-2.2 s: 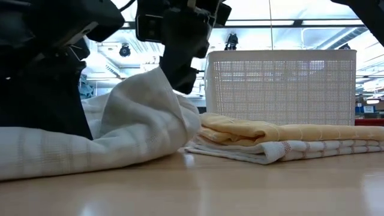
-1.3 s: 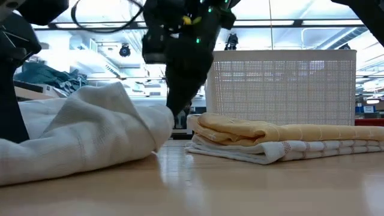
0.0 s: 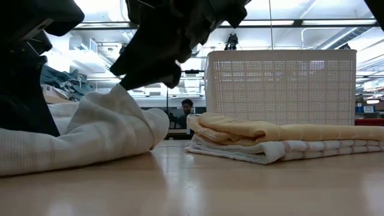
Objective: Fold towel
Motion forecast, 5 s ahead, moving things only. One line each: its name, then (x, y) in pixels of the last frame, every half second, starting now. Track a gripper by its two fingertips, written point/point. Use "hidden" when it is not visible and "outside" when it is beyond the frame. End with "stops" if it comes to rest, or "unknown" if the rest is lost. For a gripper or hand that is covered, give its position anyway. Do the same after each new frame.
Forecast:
white towel with beige plaid: (72, 133) (74, 135) (75, 136) (73, 138) (72, 140) (73, 142) (78, 140) (93, 145) (101, 149) (106, 150) (112, 151)
robot's left gripper: (59, 150)/(64, 147) (60, 149)/(65, 146) (54, 155)/(58, 152) (31, 166)/(36, 163) (66, 128)/(71, 125) (84, 158)/(89, 156) (62, 174)/(67, 172) (37, 178)/(41, 176) (13, 41)/(12, 34) outside outside
robot's right gripper: (116, 78)/(121, 91) (125, 124)/(128, 127) (162, 107)/(162, 107) (184, 109)/(183, 112) (165, 116)/(167, 123) (157, 125)/(160, 130) (181, 130)/(181, 130) (229, 108)/(223, 115) (175, 81)/(171, 91) (172, 99)/(172, 106) (169, 119)/(169, 128)

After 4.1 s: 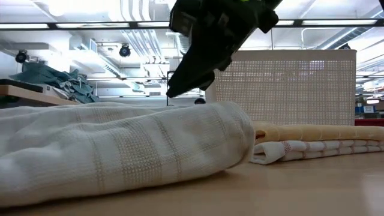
white towel with beige plaid: (102, 150) (107, 150) (113, 151) (118, 150) (122, 135) (116, 123) (113, 134) (118, 138) (119, 138) (120, 137) (122, 138)
folded yellow towel: (287, 130) (287, 130) (287, 130) (287, 130) (287, 130) (287, 130) (288, 131) (291, 131) (294, 131) stops
robot's left gripper: outside outside outside outside outside (18, 57)/(18, 57) (67, 111)/(67, 111) (80, 136)/(84, 138) (73, 118)/(84, 123) (119, 95)/(130, 93) (132, 145)/(141, 146)
robot's right gripper: (168, 85)/(166, 93) (176, 103)/(174, 110) (168, 114)/(168, 126) (157, 132)/(158, 140) (172, 100)/(172, 100) (183, 81)/(183, 81) (182, 120)/(182, 120) (184, 144)/(185, 144) (194, 118)/(197, 120) (174, 96)/(176, 101) (191, 123)/(191, 123)

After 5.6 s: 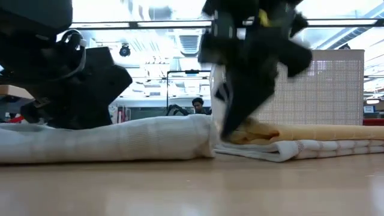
white towel with beige plaid: (102, 140) (96, 142) (100, 143) (103, 144) (105, 144) (105, 144) (105, 144) (107, 145) (104, 143) (96, 139) (87, 134)
robot's left gripper: (103, 151)/(112, 152) (101, 144)/(110, 144) (103, 135)/(112, 134) (52, 87)/(60, 87) (40, 105)/(46, 107) (44, 102)/(48, 96) (45, 124)/(48, 113) (44, 150)/(49, 142) (55, 129)/(56, 124) (39, 112)/(40, 111) (46, 98)/(46, 97)
robot's right gripper: (223, 144)/(223, 144) (196, 127)/(196, 127) (227, 140)/(227, 140) (212, 86)/(212, 86) (189, 84)/(189, 84) (179, 74)/(179, 75) (182, 81)/(182, 81) (187, 86)/(187, 86) (183, 111)/(181, 113) (182, 113)/(182, 114) (177, 97)/(177, 97)

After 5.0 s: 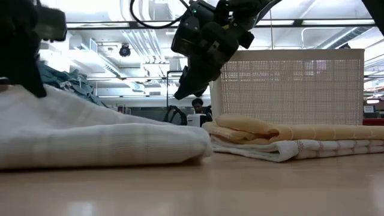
white towel with beige plaid: (87, 134) (85, 142) (89, 144) (96, 145) (104, 146) (111, 147) (115, 146) (126, 130) (126, 117) (130, 103) (132, 72)
robot's left gripper: (46, 98)/(46, 97) (53, 127)/(56, 126) (69, 148)/(74, 141) (80, 135)/(81, 126) (89, 143)/(92, 134) (96, 142)/(98, 134) (106, 141)/(107, 136) (113, 116)/(114, 115) (125, 76)/(125, 76) (127, 63)/(127, 63) outside
robot's right gripper: (177, 97)/(177, 97) (176, 97)/(174, 101) (175, 96)/(172, 102) (174, 96)/(171, 102) (171, 95)/(169, 101) (175, 106)/(168, 114) (164, 154)/(164, 155) (168, 107)/(168, 107) (176, 58)/(176, 58) (192, 67)/(190, 70) (210, 64)/(208, 67)

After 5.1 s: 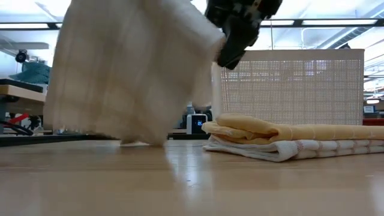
white towel with beige plaid: (131, 66) (117, 117) (118, 118) (119, 118) (122, 121) (140, 120) (175, 112) (179, 131) (180, 135) stops
robot's left gripper: outside (126, 67)/(122, 64) (122, 62)/(118, 56) (136, 52)/(135, 46) outside outside outside (201, 47)/(205, 41) (202, 97)/(205, 96) (209, 105)/(213, 108) (201, 121)/(202, 122)
robot's right gripper: (218, 62)/(217, 65) (223, 61)/(220, 66) (186, 78)/(182, 81) (170, 89)/(164, 87) (127, 111)/(127, 110) outside outside (305, 43)/(305, 43) (302, 43)/(302, 43) (295, 42)/(295, 42) (294, 42)/(294, 42)

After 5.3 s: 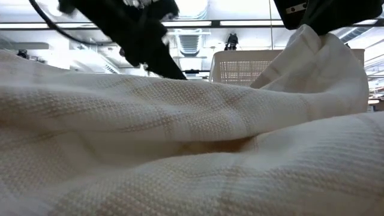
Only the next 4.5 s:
white towel with beige plaid: (180, 135) (173, 105) (181, 86) (225, 104) (201, 104) (192, 108) stops
robot's left gripper: (188, 88)/(188, 88) outside outside outside outside outside outside (193, 46)/(200, 42) (171, 78)/(175, 76) outside
robot's right gripper: (294, 40)/(294, 40) outside outside outside outside outside outside outside outside outside

